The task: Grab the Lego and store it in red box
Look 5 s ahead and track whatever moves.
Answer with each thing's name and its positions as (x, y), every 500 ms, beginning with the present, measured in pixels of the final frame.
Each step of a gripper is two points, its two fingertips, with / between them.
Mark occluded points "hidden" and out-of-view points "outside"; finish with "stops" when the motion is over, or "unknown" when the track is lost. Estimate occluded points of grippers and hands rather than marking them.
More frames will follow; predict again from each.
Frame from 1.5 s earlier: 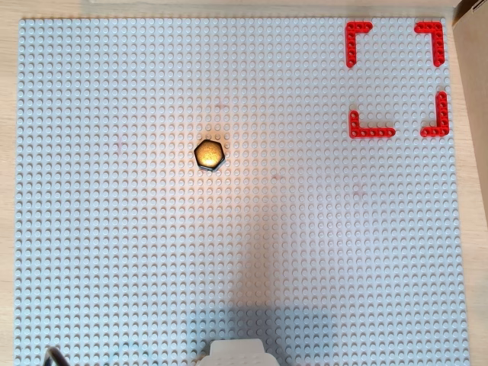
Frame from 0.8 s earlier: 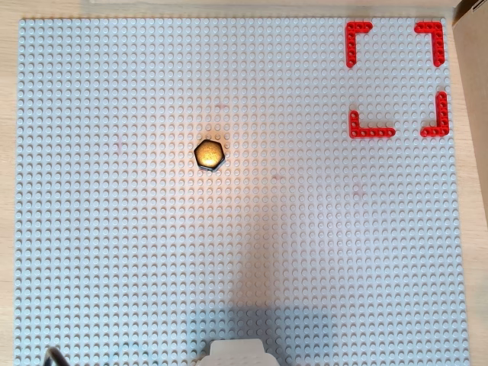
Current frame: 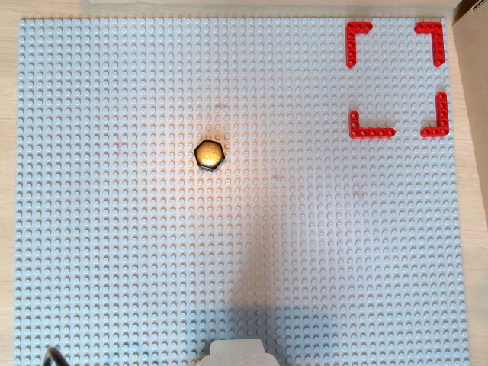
white robot gripper: outside outside outside outside outside (181, 177)/(192, 173) (187, 173)/(204, 167) (192, 168)/(215, 161) (196, 164)/(224, 155) (194, 158)/(222, 150) (192, 153)/(221, 144)

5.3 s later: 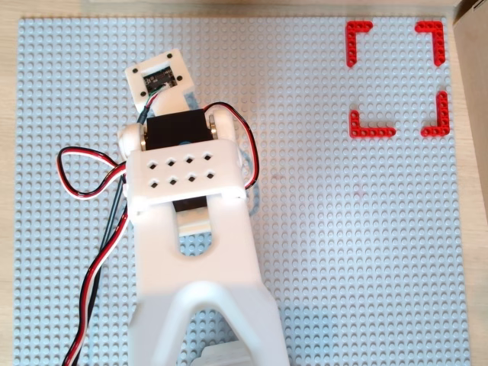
white robot gripper: (191, 149)/(220, 141) (193, 155)/(221, 147) (195, 161)/(222, 153) (302, 144)/(332, 142) (368, 129)/(400, 130) (374, 115)/(404, 117) (379, 101)/(408, 104) (379, 92)/(416, 97) (380, 90)/(424, 97) (385, 92)/(430, 99) (352, 139)/(410, 152)

